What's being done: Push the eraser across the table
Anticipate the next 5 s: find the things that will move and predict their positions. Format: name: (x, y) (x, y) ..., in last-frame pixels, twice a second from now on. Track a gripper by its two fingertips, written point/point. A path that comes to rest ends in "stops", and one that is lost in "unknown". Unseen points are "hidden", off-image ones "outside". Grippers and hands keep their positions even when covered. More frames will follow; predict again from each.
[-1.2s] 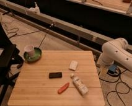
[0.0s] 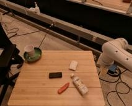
robot's right gripper: (102, 76)/(99, 63) (102, 76)/(99, 64) (100, 72)/(99, 67) (91, 68)/(91, 67) (82, 69)/(82, 68) (73, 71)/(72, 70) (73, 71)/(73, 70) (70, 74)/(70, 73) (66, 76)/(65, 75) (65, 76)/(64, 75) (64, 76)/(64, 75)

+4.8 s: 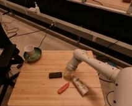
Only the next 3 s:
black rectangular eraser: (55, 75) (55, 75) (52, 75) (47, 75) (43, 75) (40, 73) (36, 72)
robot's right gripper: (65, 76)/(65, 75) (63, 77)/(63, 76) (59, 77)/(59, 77) (55, 79)/(55, 78) (50, 80)/(49, 79) (44, 79)/(44, 78) (40, 77)/(40, 76)

